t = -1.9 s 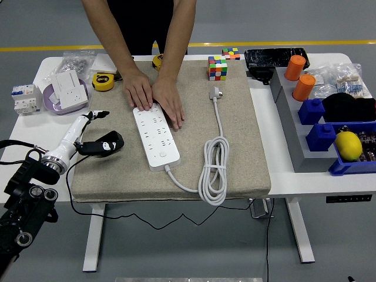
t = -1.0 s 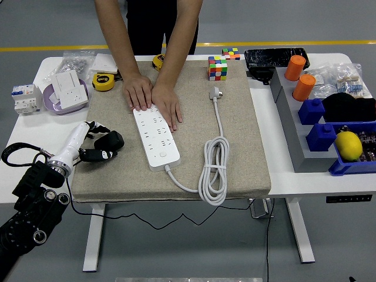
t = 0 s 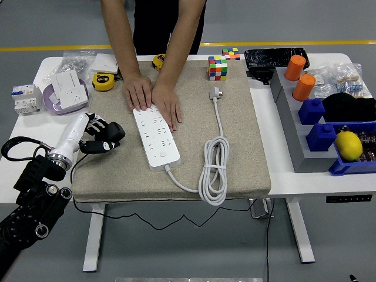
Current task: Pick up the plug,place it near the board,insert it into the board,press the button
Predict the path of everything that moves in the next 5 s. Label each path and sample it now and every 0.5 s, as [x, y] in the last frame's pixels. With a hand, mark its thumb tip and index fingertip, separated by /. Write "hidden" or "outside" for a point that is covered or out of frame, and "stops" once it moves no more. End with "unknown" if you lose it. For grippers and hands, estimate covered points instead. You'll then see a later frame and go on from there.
black power adapter plug: [110, 135] [127, 127] [138, 127] [135, 130] [136, 130] [136, 131] [137, 131] [137, 133] stops
left robot hand: [119, 144]/[108, 126] [135, 138]/[125, 118] [144, 138]/[137, 117] [140, 140]/[134, 119] [142, 140]/[136, 119] [141, 142]/[135, 120] [142, 143]/[136, 121] [143, 145]/[137, 123] [146, 148]/[141, 125] [153, 143]/[147, 116] [151, 111]/[143, 93]

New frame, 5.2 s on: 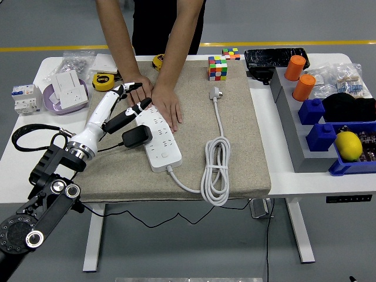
left robot hand: [150, 100]/[142, 85] [156, 128]/[147, 113] [159, 134]/[149, 120] [162, 130]/[153, 115] [162, 129]/[152, 112] [157, 141]/[147, 122] [160, 144]/[149, 124] [165, 141]/[154, 122] [165, 137]/[154, 119] [174, 134]/[163, 116] [163, 155]/[161, 136]

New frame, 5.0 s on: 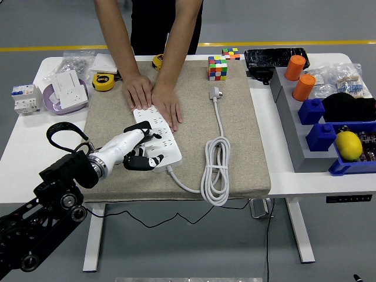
left robot hand: [162, 156]/[161, 137] [153, 164]/[160, 146] [156, 171]/[165, 152] [156, 171]/[165, 154] [157, 171]/[166, 157] [156, 170]/[166, 156] [160, 159]/[169, 142] [156, 141]/[159, 122] [149, 143]/[151, 128] [146, 158]/[152, 149] [144, 166]/[151, 160]

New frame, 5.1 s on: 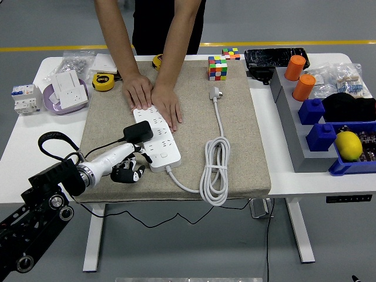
left robot hand: [143, 167]/[151, 162] [151, 159]/[159, 151] [153, 163]/[161, 156] [156, 160]/[165, 143] [156, 167]/[165, 149] [157, 168]/[166, 151] [155, 170]/[164, 155] [159, 158]/[169, 141] [162, 115]/[163, 92] [157, 109]/[148, 83] [150, 134]/[142, 108]

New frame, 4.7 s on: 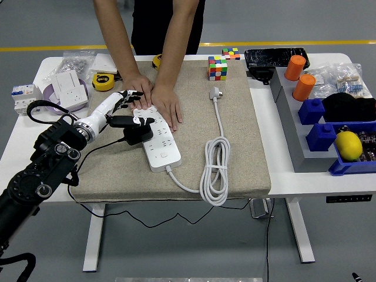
black power adapter plug: [138, 133] [138, 133] [138, 133] [137, 133] [136, 134] [136, 134] [137, 134] [130, 127] [118, 130] [114, 144] [115, 151]
left robot hand: [154, 120]/[143, 94] [147, 143]/[141, 117] [145, 141]/[137, 122] [147, 140]/[141, 120] [147, 141]/[141, 121] [147, 142]/[140, 122] [147, 141]/[140, 121] [140, 133]/[131, 114] [129, 135]/[119, 117] [127, 143]/[117, 129] [117, 109]/[107, 97]
human hand on the left: [151, 92]/[150, 107] [151, 92]/[150, 107] [151, 92]/[150, 107] [151, 92]/[150, 107] [151, 92]/[150, 107] [151, 92]/[150, 107] [151, 92]/[150, 107] [151, 92]/[150, 107] [151, 92]/[149, 107] [130, 47]/[131, 57] outside
human hand on the right: [154, 106]/[172, 132] [154, 106]/[172, 132] [154, 106]/[172, 132] [154, 106]/[172, 132] [154, 106]/[172, 132] [154, 106]/[172, 132] [154, 106]/[172, 132] [154, 106]/[172, 132] [154, 106]/[172, 131] [147, 76]/[167, 99] outside

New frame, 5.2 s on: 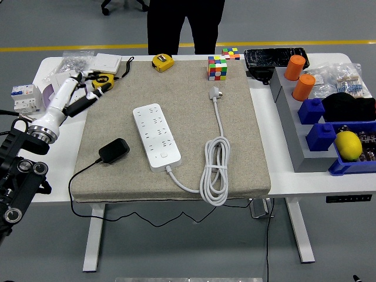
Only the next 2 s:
left robot hand: [110, 85]/[100, 73] [36, 88]/[18, 64] [14, 133]/[7, 109] [42, 127]/[21, 115] [53, 131]/[34, 123]

